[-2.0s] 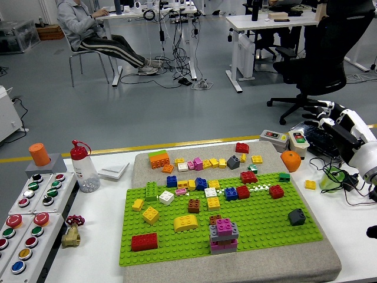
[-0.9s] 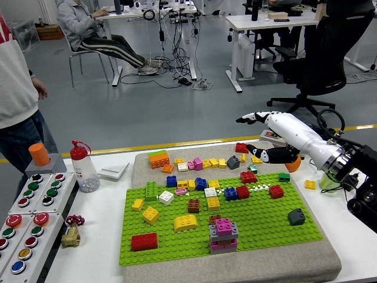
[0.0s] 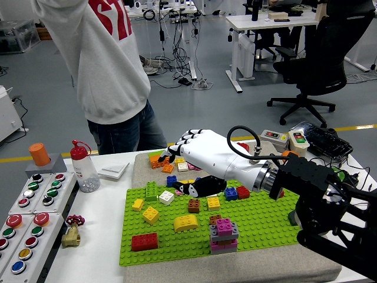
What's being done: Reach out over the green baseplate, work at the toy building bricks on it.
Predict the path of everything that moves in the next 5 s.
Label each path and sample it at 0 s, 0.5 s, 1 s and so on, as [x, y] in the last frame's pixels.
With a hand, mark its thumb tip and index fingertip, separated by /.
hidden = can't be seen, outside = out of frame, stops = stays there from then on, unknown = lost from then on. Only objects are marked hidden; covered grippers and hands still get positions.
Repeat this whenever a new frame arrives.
lime green long toy brick: [151, 191] hidden [151, 191] [151, 191] [151, 191] [151, 191] [151, 191] [151, 190] [164, 168] hidden [267, 225]
white and black robot hand: [173, 185]/[159, 161] [129, 226]/[114, 203] [138, 200]/[128, 176] [154, 188]/[147, 167] [164, 180]/[159, 162] [171, 172]/[166, 157] [175, 169]/[171, 157] [178, 168]/[173, 158] [181, 167]/[176, 159] [197, 153]/[192, 146] [240, 132]/[235, 124]
human hand on the left: outside outside outside [123, 188]/[125, 203] [144, 221]/[143, 238] [153, 187]/[144, 201] [157, 187]/[145, 192] [157, 187]/[145, 191] [181, 169]/[176, 178] [245, 196]/[252, 204] [246, 204]/[254, 217]
human hand on the right: outside [216, 83]/[219, 87] [223, 126]/[229, 133] [208, 158]/[221, 166] [203, 161]/[215, 170] [179, 168]/[187, 182] [173, 186]/[185, 190] [174, 190]/[187, 193] [174, 190]/[187, 193] [172, 187]/[184, 192] [172, 172]/[174, 188]

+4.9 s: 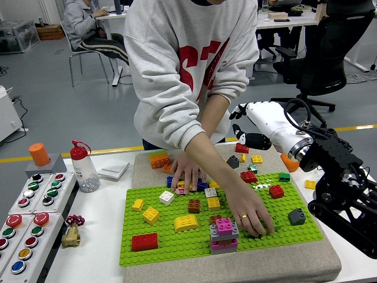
lime green long toy brick: [267, 225] [267, 224] [267, 224] [267, 224] [267, 224] [267, 222] [267, 221] [263, 217] [252, 205] [241, 209] [230, 212]
orange and green brick stack: [159, 159] [159, 159] [159, 159] [157, 153] [172, 101] [178, 93] stops
blue square toy brick: [201, 184] [202, 181] [211, 175] stops
white and black robot hand: [234, 125]/[230, 119] [262, 160]/[256, 148] [272, 197]/[262, 178] [273, 224]/[259, 202] [272, 233]/[257, 210] [267, 231]/[254, 210] [268, 228]/[259, 213] [266, 223]/[259, 209] [254, 211]/[249, 197] [242, 216]/[237, 199] [231, 221]/[226, 203]
human hand on the left: [263, 217]/[273, 232] [180, 152]/[179, 161] [158, 138]/[151, 145] [164, 142]/[152, 157] [168, 94]/[167, 106] [172, 85]/[175, 96] stops
human hand on the right: [171, 173]/[173, 190] [176, 165]/[179, 177] [189, 153]/[191, 163] [195, 147]/[198, 156] [176, 95]/[182, 110] [175, 88]/[178, 104] [177, 90]/[177, 104] [176, 91]/[177, 105] [177, 92]/[177, 106] [173, 91]/[176, 106] [170, 91]/[176, 107]

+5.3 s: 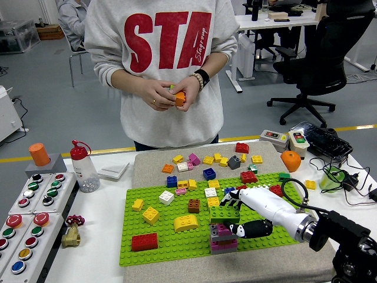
lime green long toy brick: [224, 215] [221, 221] stops
orange and green brick stack: [177, 96] [177, 97] [177, 97] [177, 97] [173, 106] [152, 165] stops
white and black robot hand: [225, 223]/[221, 206] [221, 230]/[217, 212] [224, 229]/[219, 211] stops
human hand on the left: [174, 85]/[176, 99] [174, 85]/[176, 100] [174, 86]/[176, 100] [174, 86]/[176, 100] [173, 96]/[168, 110] [157, 155]/[142, 173] [151, 152]/[141, 172] [167, 168]/[165, 189] [209, 232]/[219, 255] stops
human hand on the right: [171, 93]/[177, 107] [171, 93]/[177, 108] [171, 94]/[177, 108] [171, 94]/[177, 108] [180, 100]/[179, 118] [236, 164]/[256, 169] [235, 168]/[256, 175] stops

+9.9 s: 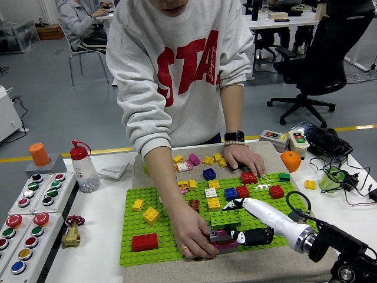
white and black robot hand: [226, 228]/[223, 209] [226, 230]/[223, 211] [227, 228]/[224, 210] [226, 228]/[223, 210] [225, 229]/[221, 211] [224, 229]/[221, 211] [224, 230]/[222, 212] [225, 230]/[221, 210] [225, 230]/[218, 206] [224, 231]/[215, 204] [222, 229]/[213, 194]

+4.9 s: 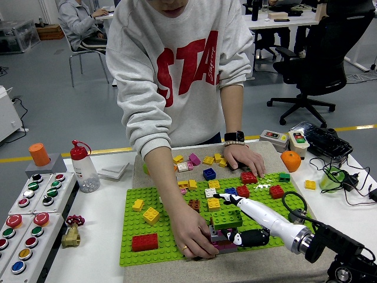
white and black robot hand: [222, 231]/[214, 196] [220, 225]/[211, 186] [230, 198]/[222, 171] [238, 196]/[229, 191] [235, 214]/[227, 212] [233, 225]/[226, 223] [232, 225]/[224, 223] [232, 223]/[224, 222] [232, 224]/[224, 223] stops

